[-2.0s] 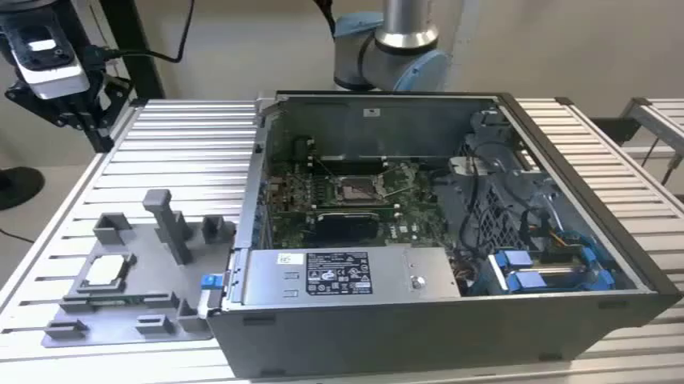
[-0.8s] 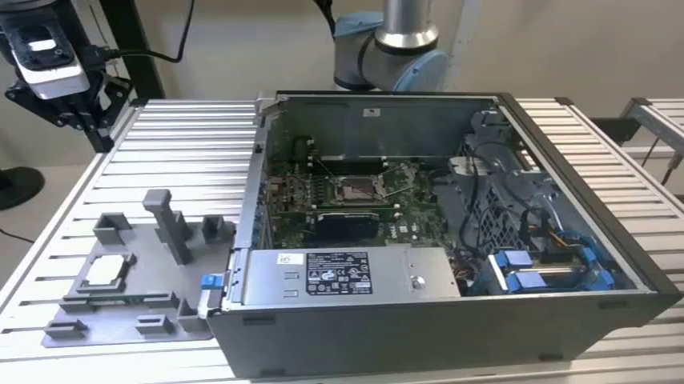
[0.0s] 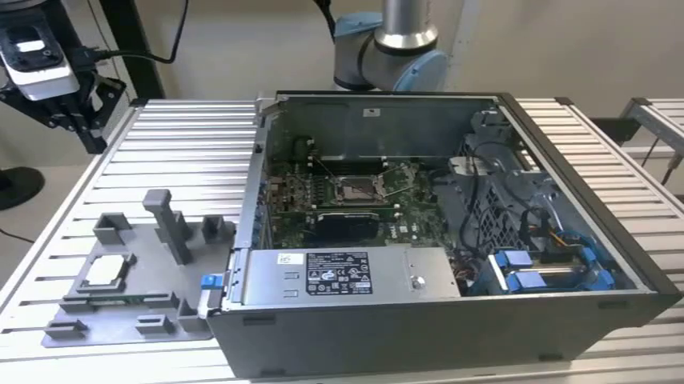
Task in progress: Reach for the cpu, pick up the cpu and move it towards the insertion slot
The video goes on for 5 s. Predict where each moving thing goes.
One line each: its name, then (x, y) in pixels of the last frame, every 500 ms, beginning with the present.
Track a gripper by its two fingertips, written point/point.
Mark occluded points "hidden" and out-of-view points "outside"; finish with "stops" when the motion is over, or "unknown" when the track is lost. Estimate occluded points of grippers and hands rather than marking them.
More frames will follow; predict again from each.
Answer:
gripper: (96, 146)/(96, 146) (88, 152)/(88, 152) (80, 159)/(80, 159) (74, 166)/(74, 166) (73, 168)/(73, 168) (73, 168)/(73, 168) (107, 159)/(28, 160) stops

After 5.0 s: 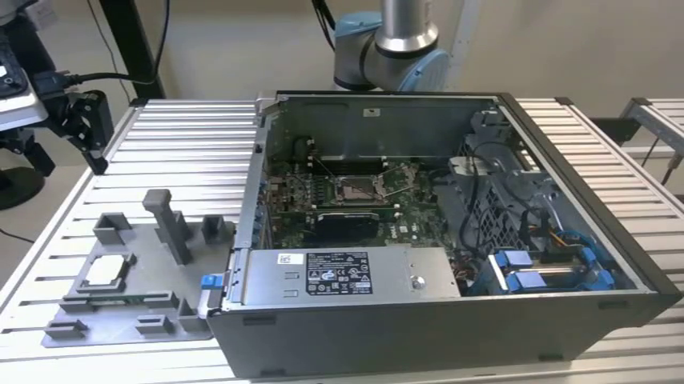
gripper: (109, 162)/(30, 163) (109, 163)/(30, 164) (110, 166)/(32, 167) (112, 168)/(34, 169) (113, 171)/(36, 172) (114, 173)/(38, 174) (115, 176)/(39, 177) (116, 178)/(41, 179) (118, 181)/(43, 182) stops

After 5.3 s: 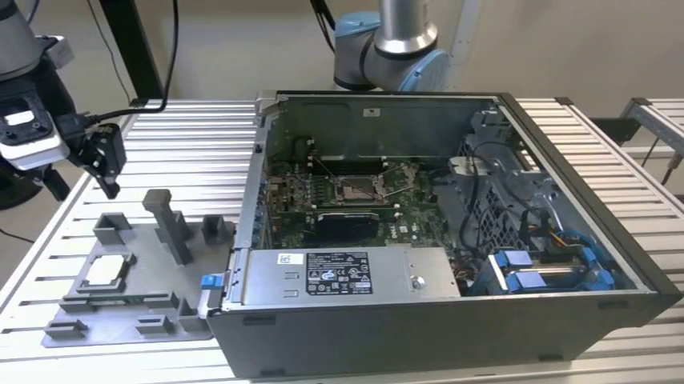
gripper: (120, 187)/(46, 188) (120, 189)/(47, 191) (122, 192)/(49, 194) (122, 192)/(49, 194) (122, 192)/(49, 194) (122, 193)/(50, 195) (123, 195)/(51, 197) (125, 199)/(54, 201) (127, 203)/(57, 205) (129, 207)/(60, 209) (130, 211)/(62, 213)

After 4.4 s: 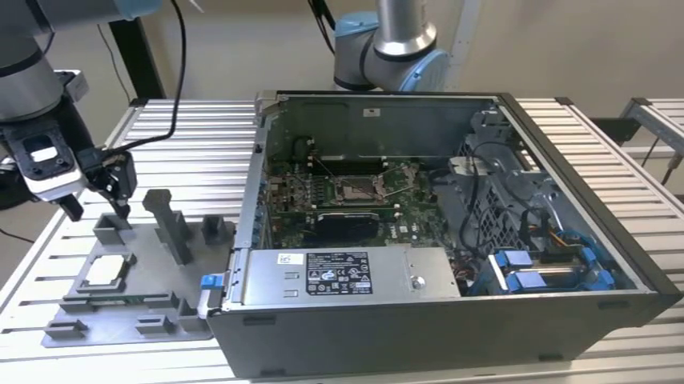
gripper: (129, 207)/(60, 209) (130, 210)/(62, 212) (129, 215)/(60, 217) (127, 218)/(59, 220) (127, 221)/(59, 224) (127, 225)/(60, 227) (126, 228)/(60, 231) (125, 231)/(58, 234) (124, 236)/(57, 239) (124, 241)/(57, 244) (124, 245)/(57, 248)

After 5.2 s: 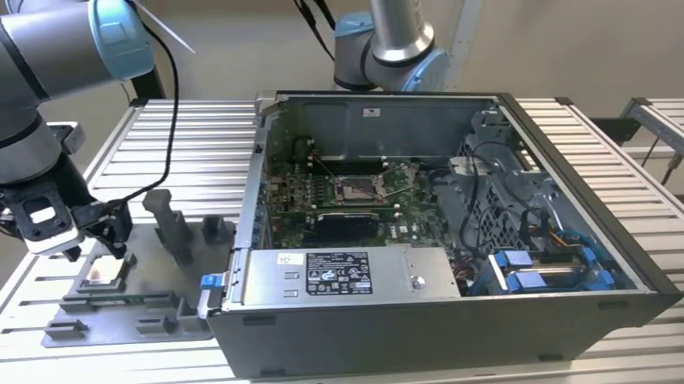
gripper: (124, 247)/(57, 250) (123, 252)/(57, 255) (124, 256)/(58, 259) (126, 259)/(60, 262) (127, 262)/(62, 265) (128, 265)/(64, 268) (128, 266)/(64, 269) (128, 266)/(64, 269) (128, 266)/(64, 269) (128, 266)/(64, 269) (101, 272)/(101, 272)

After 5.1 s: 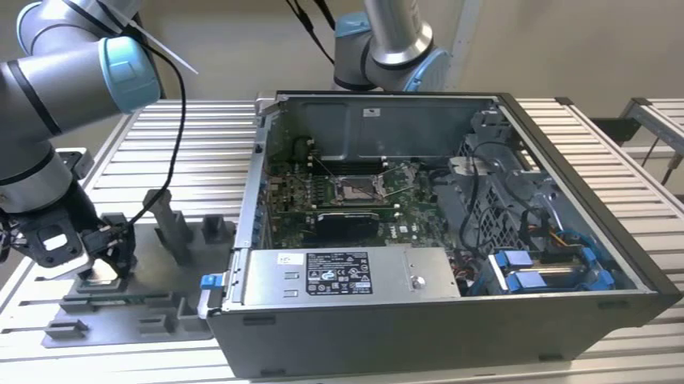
square silver CPU: (105, 270) (104, 269) (102, 267) (99, 262) (95, 258) (92, 254) (89, 251) stops
gripper: (101, 272)/(101, 272) (101, 272)/(101, 272) (99, 270)/(99, 270) (95, 265)/(95, 265) (92, 260)/(92, 260) (91, 258)/(91, 258) (87, 254)/(87, 254) stops

